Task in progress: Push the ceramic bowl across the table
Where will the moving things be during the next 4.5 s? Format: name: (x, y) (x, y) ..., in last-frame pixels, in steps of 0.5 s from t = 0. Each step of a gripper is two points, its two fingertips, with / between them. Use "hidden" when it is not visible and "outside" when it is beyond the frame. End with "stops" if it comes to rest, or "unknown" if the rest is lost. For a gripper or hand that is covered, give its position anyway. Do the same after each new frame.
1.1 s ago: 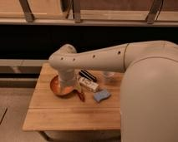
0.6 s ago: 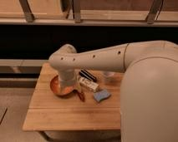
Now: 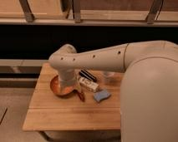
orange ceramic bowl: (63, 85) (63, 85) (63, 85) (63, 85) (63, 86) (63, 85) (64, 84) (63, 84) (63, 82) (62, 79)
robot's right gripper: (62, 94)/(79, 92) (63, 94)/(79, 92) (68, 93)/(73, 93) (68, 95)/(69, 94) (67, 95)/(68, 94) (67, 95)/(68, 95) (63, 102)/(64, 101) (62, 104)/(63, 104) (61, 99)/(62, 99) (60, 89)/(61, 89)

